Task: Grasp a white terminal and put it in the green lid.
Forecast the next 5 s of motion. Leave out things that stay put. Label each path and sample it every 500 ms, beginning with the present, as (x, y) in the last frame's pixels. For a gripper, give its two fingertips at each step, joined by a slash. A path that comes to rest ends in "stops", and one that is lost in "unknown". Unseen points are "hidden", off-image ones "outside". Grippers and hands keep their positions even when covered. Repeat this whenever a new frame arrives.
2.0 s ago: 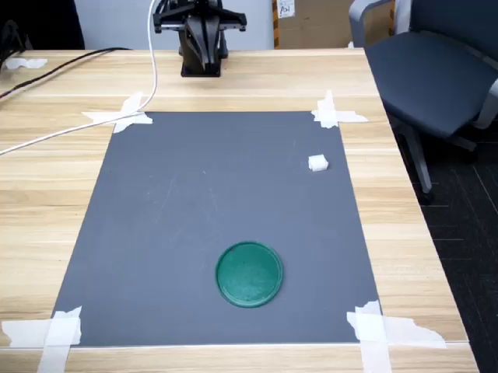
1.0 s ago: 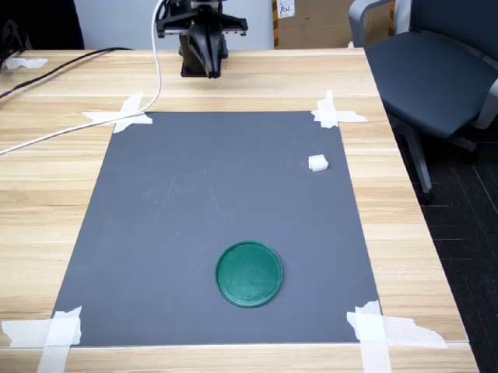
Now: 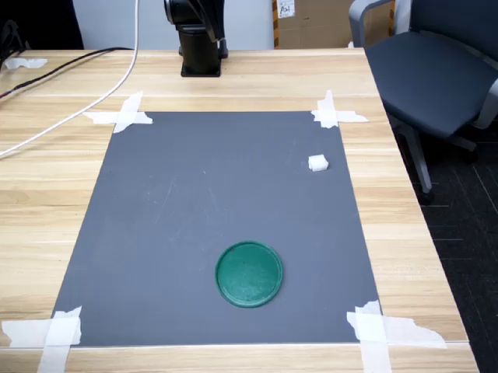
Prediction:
gripper: (218, 40)/(218, 40) (220, 36)/(220, 36) (228, 44)/(223, 47) (244, 53)/(215, 73) (282, 24)/(261, 50) (302, 49)/(286, 74) (320, 94)/(312, 122) (324, 117)/(321, 146) (323, 131)/(319, 159) (320, 141)/(318, 171) (319, 150)/(317, 172)

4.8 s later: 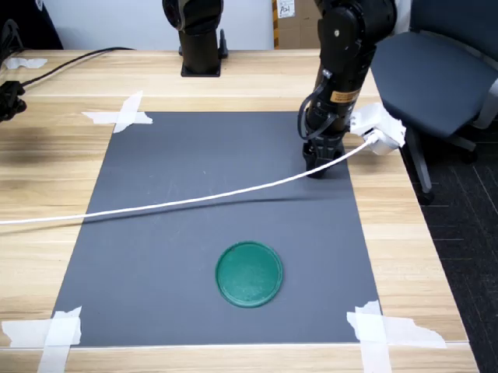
white terminal block: hidden hidden (325, 152) (261, 148) (233, 180) (219, 217) (228, 239) (237, 261) (243, 274) stops
gripper: (318, 146)/(316, 175) (319, 155)/(318, 169) (322, 143)/(319, 157) (264, 137)/(253, 149) (218, 171)/(198, 183) (227, 214)/(205, 227) (245, 240)/(228, 255) (251, 253)/(233, 268) (256, 251)/(229, 274) (260, 212)/(234, 227) (240, 102)/(240, 102)

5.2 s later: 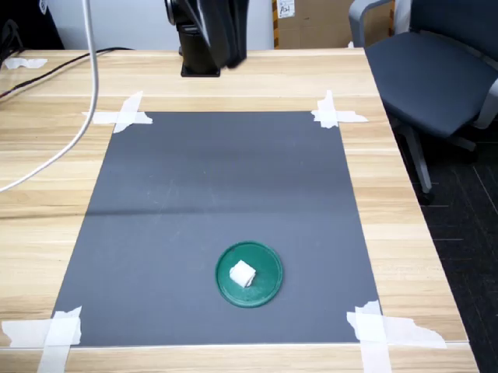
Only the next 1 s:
gripper: (229, 59)/(229, 59) outside outside

